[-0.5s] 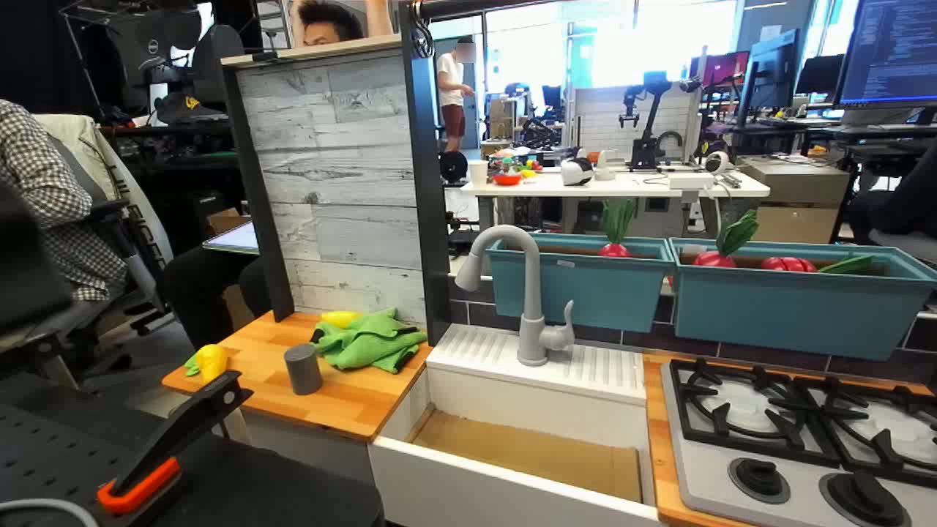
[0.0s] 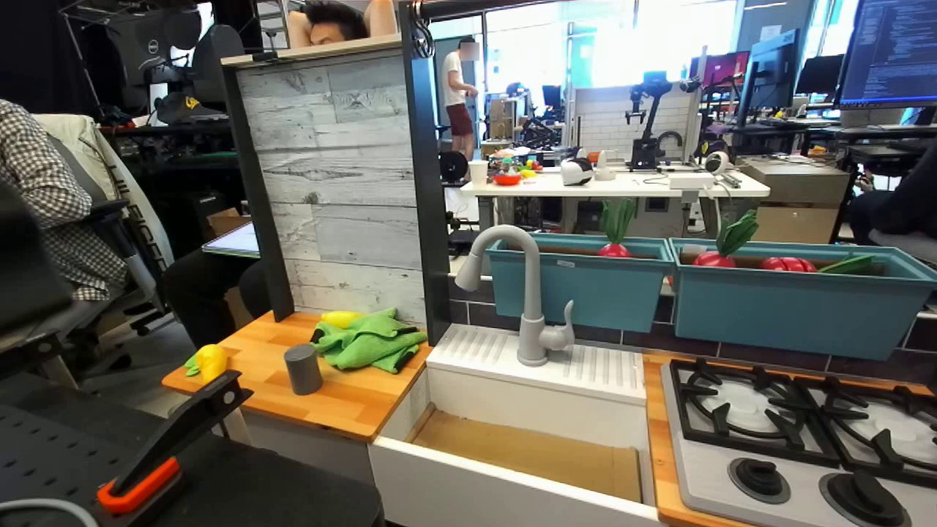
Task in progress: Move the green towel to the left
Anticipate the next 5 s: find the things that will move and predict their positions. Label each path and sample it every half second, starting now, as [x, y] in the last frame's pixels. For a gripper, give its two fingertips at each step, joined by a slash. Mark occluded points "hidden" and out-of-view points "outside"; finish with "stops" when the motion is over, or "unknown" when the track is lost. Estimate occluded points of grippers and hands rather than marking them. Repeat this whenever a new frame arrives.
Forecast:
gripper: outside outside outside [183, 59]/[129, 53] [271, 156]/[222, 145] [275, 155]/[226, 145] [294, 208]/[246, 195] [336, 276]/[291, 262] [373, 317]/[329, 305] [388, 327]/[344, 319] [383, 345]/[342, 336]

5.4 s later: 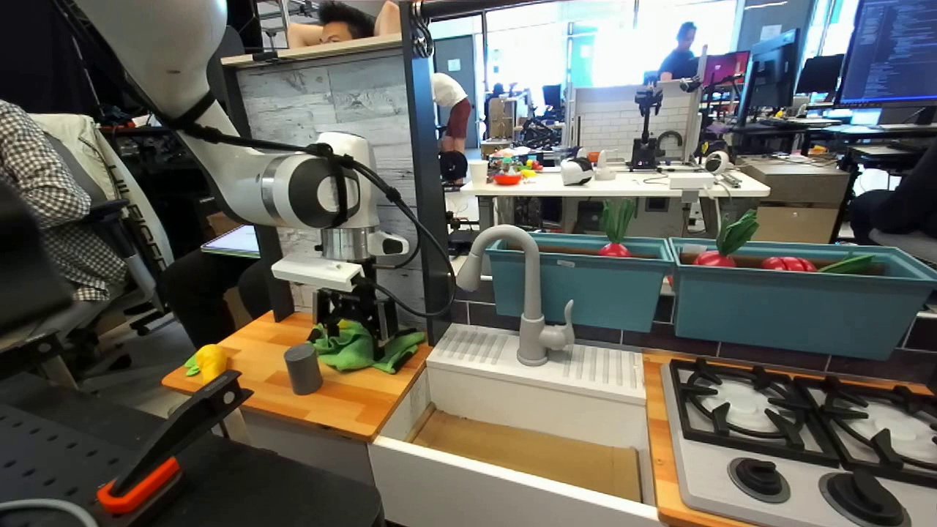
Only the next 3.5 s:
green towel: [367, 344] [354, 345] [322, 342] [291, 339] [281, 338] stops
yellow toy banana: [341, 321] hidden hidden hidden hidden [268, 322] hidden hidden
gripper: [378, 359]/[336, 349] [370, 363]/[328, 354] [340, 364]/[296, 359] [310, 358]/[263, 358] [305, 356]/[257, 357] [303, 352]/[255, 352] [296, 322]/[248, 323] [293, 276]/[244, 280]

